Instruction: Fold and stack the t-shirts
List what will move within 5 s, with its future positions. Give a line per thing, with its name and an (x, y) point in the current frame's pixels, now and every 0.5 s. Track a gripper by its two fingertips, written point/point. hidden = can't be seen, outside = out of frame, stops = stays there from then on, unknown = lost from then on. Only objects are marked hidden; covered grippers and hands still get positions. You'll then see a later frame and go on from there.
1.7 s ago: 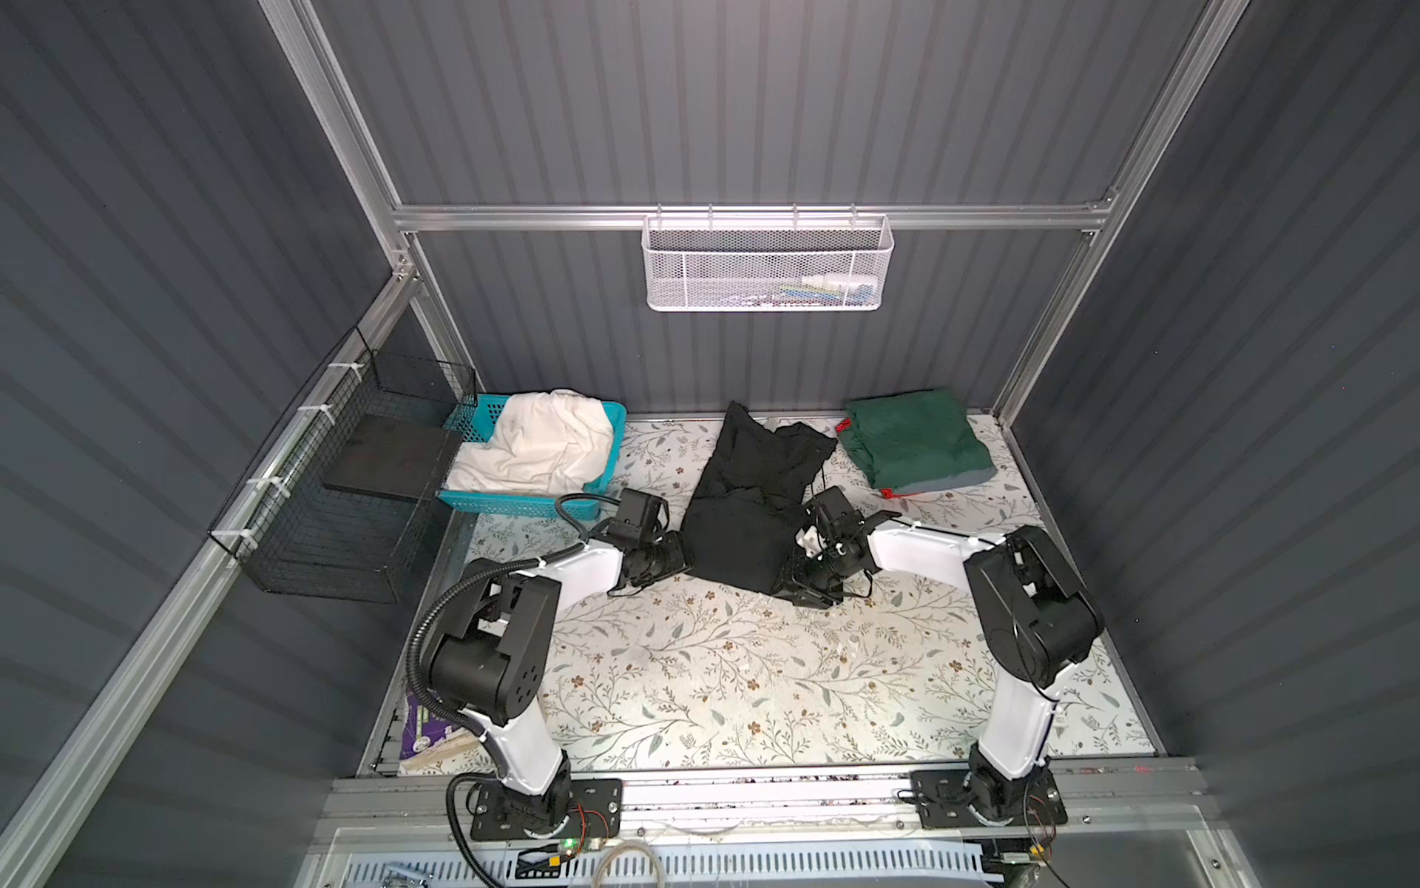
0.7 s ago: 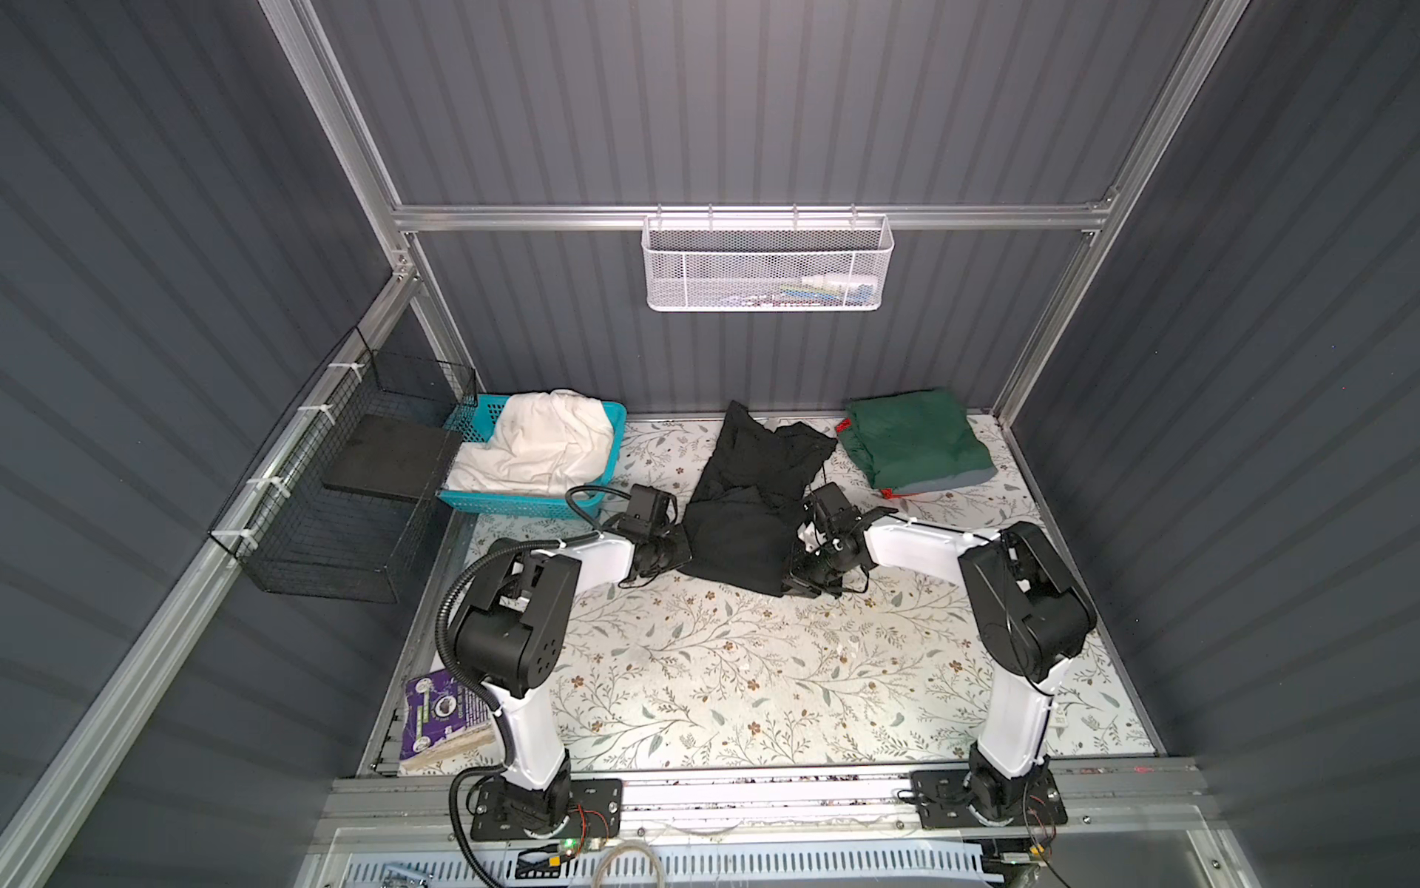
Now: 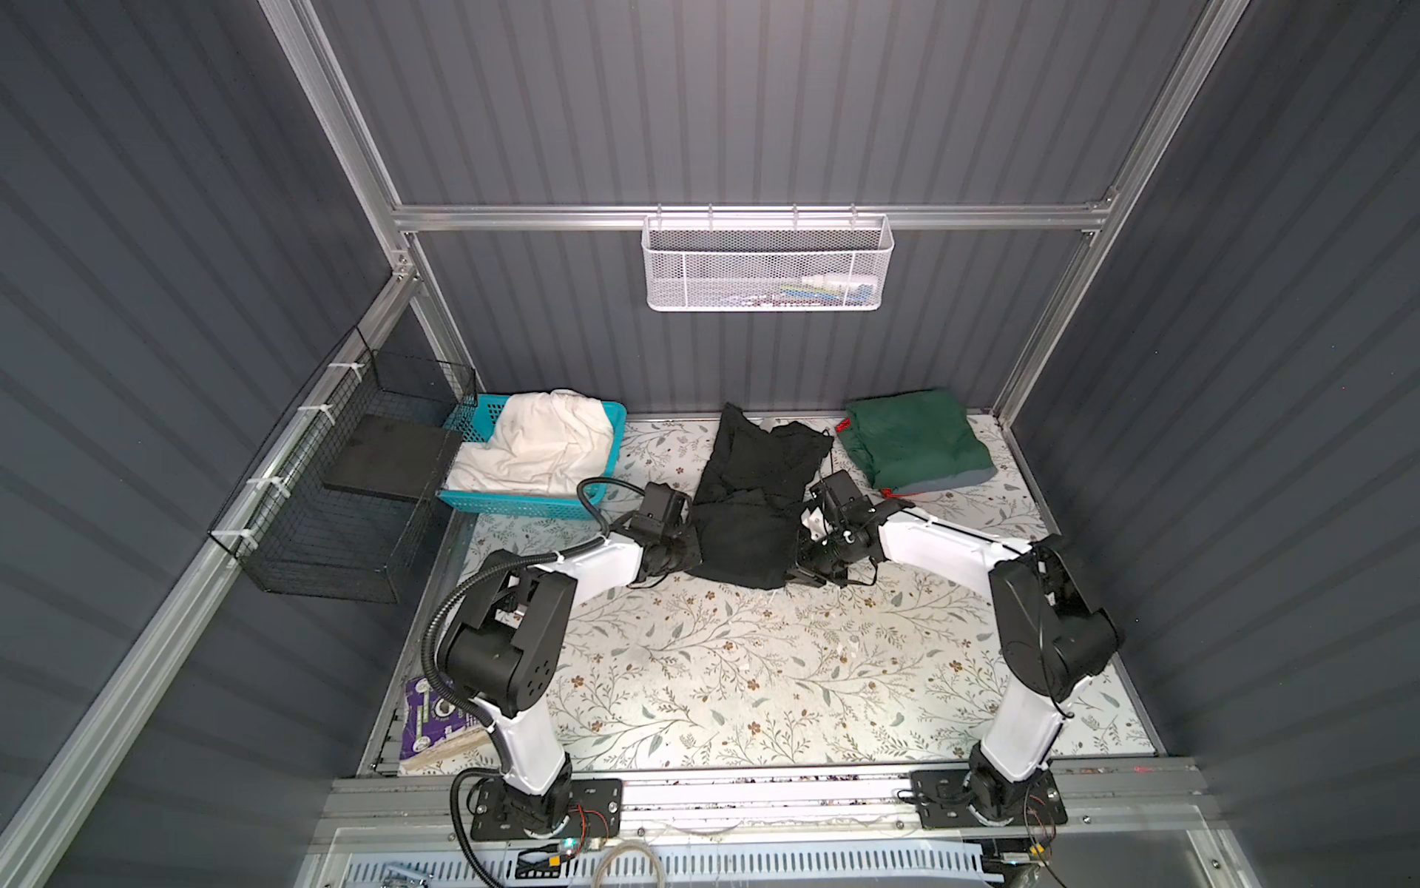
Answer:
black t-shirt: (752, 499) (757, 517) (759, 539) (752, 559) (743, 553) (738, 546) (736, 546) (734, 539) (734, 526) (729, 515) (717, 506)
robot's left gripper: (693, 553)/(694, 553) (703, 543)/(705, 543) (706, 569)/(708, 569) (706, 587)/(708, 587) (682, 584)/(684, 584) (690, 552)/(692, 551) (682, 523)/(684, 522) (692, 492)/(694, 491) (702, 479)/(704, 479) (691, 468)/(693, 467) (683, 453)/(685, 453)
robot's right gripper: (785, 579)/(785, 579) (799, 590)/(800, 590) (812, 598)/(812, 598) (820, 606)/(821, 606) (792, 577)/(793, 577) (789, 549)/(789, 549) (786, 528)/(787, 529) (787, 509)/(787, 509) (790, 495)/(791, 495) (781, 475)/(791, 481) (782, 457)/(795, 466)

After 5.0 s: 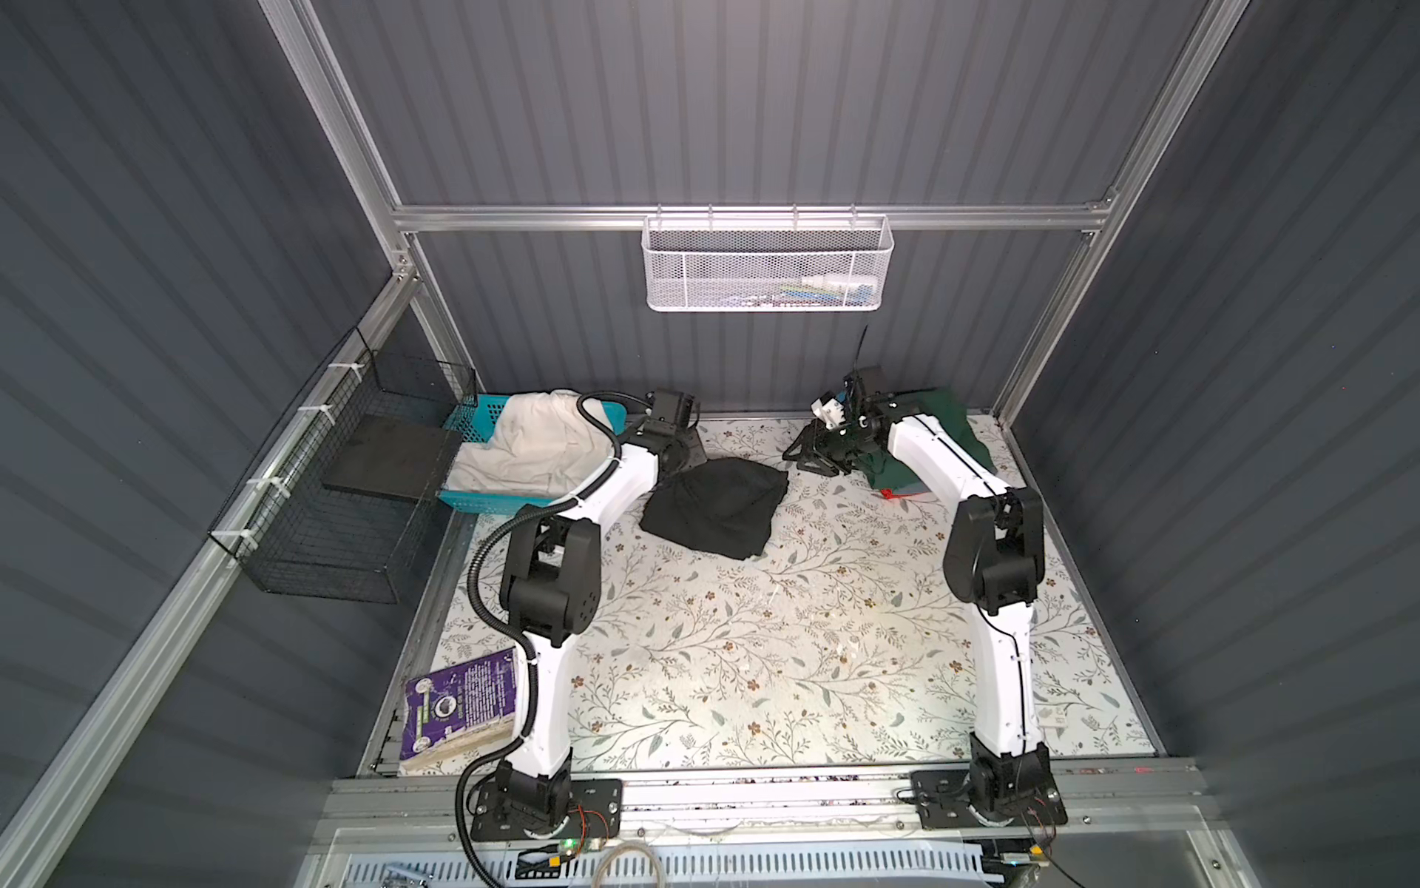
robot's left gripper: (683, 453)/(685, 453) (630, 469)/(673, 451) (636, 485)/(681, 472) (650, 457)/(694, 446) (682, 460)/(713, 455) (685, 463)/(701, 461) (677, 466)/(684, 465) (664, 468)/(671, 467) (658, 466)/(666, 465) (648, 464)/(668, 459) (619, 464)/(666, 452)
robot's right gripper: (782, 457)/(795, 466) (770, 484)/(794, 492) (758, 496)/(786, 504) (763, 483)/(791, 491) (757, 475)/(778, 483) (758, 472)/(767, 476) (750, 475)/(751, 475) (736, 470)/(737, 470) (744, 461)/(745, 461) (738, 454)/(760, 463) (758, 463)/(797, 477)

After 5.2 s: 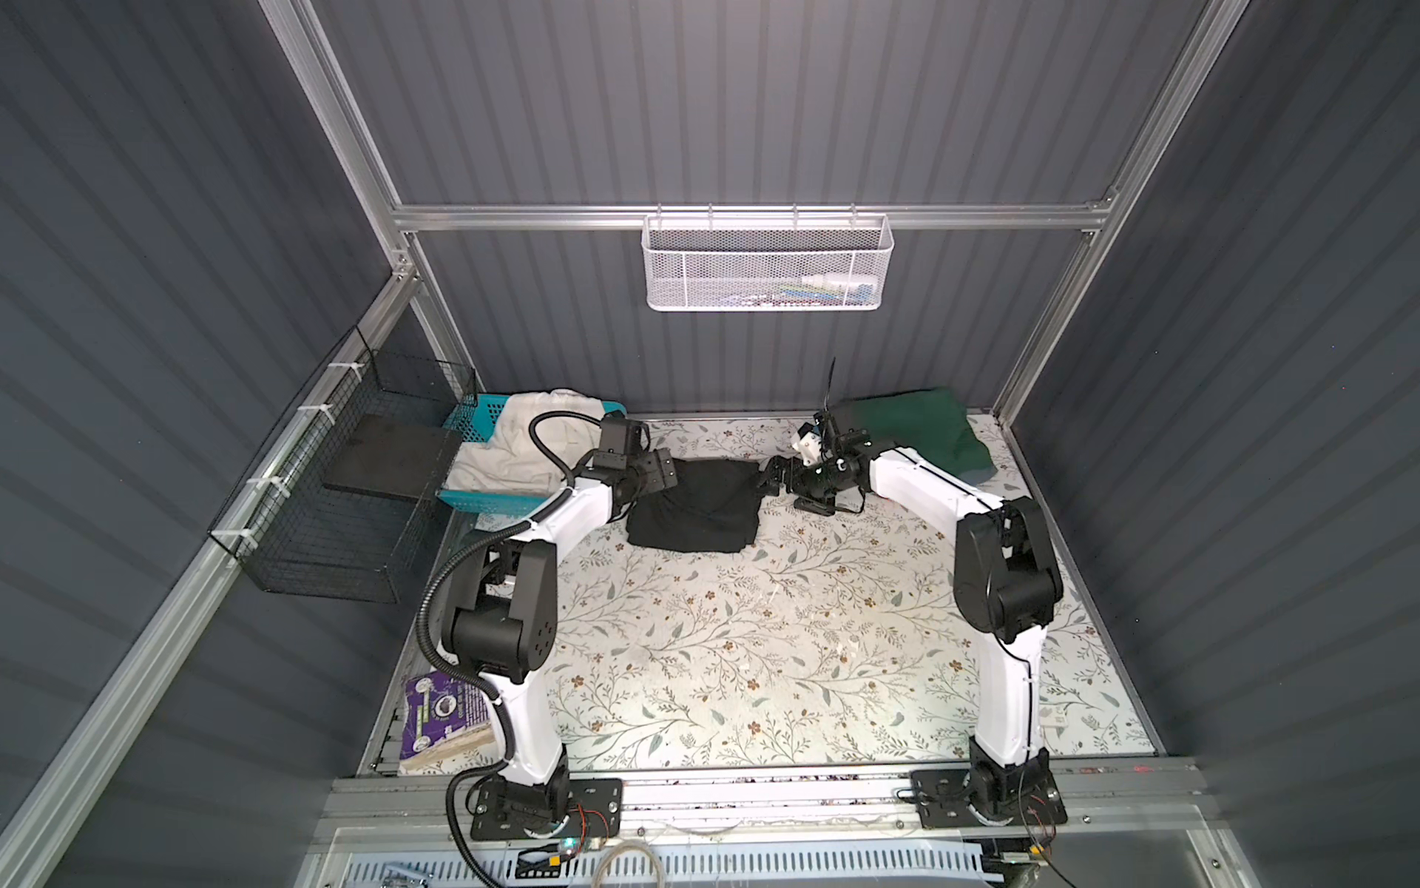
black t-shirt: (697, 504) (697, 504) (697, 504) (697, 504) (726, 489) (771, 469) (815, 450) (852, 425) (882, 408) (894, 416) (903, 422)
robot's left gripper: (624, 479)/(670, 465) (638, 515)/(680, 498) (639, 512)/(679, 494) (639, 513)/(679, 495) (637, 506)/(678, 486) (635, 507)/(677, 487) (635, 515)/(676, 495) (634, 517)/(676, 497) (635, 524)/(676, 504) (636, 523)/(677, 503) (643, 515)/(685, 495)
robot's right gripper: (754, 489)/(792, 504) (744, 498)/(775, 520) (731, 496)/(757, 512) (732, 507)/(739, 510) (758, 483)/(761, 484) (796, 454)/(799, 454) (841, 422)/(845, 422) (888, 399)/(891, 398) (913, 379)/(916, 379) (945, 384)/(948, 384) (938, 396)/(979, 410)

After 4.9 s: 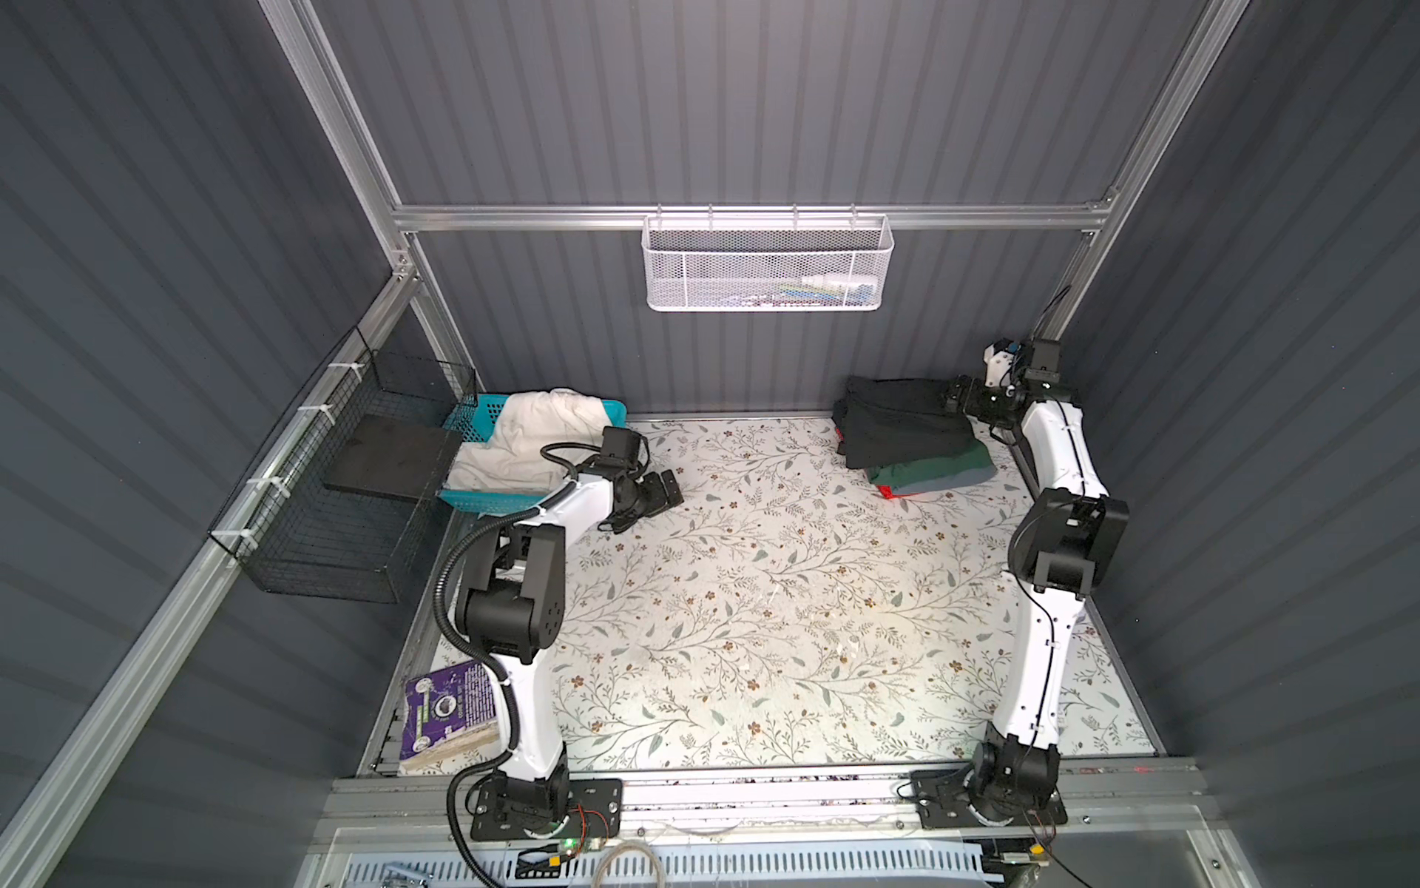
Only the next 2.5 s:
robot's left gripper: (640, 517)/(681, 497) (638, 509)/(682, 491) (608, 519)/(656, 505) (551, 548)/(607, 543) (542, 559)/(594, 554) (553, 535)/(604, 532)
robot's right gripper: (937, 395)/(974, 408) (952, 400)/(993, 419) (940, 468)/(973, 498) (935, 532)/(975, 558) (958, 541)/(1008, 565) (930, 523)/(983, 533)

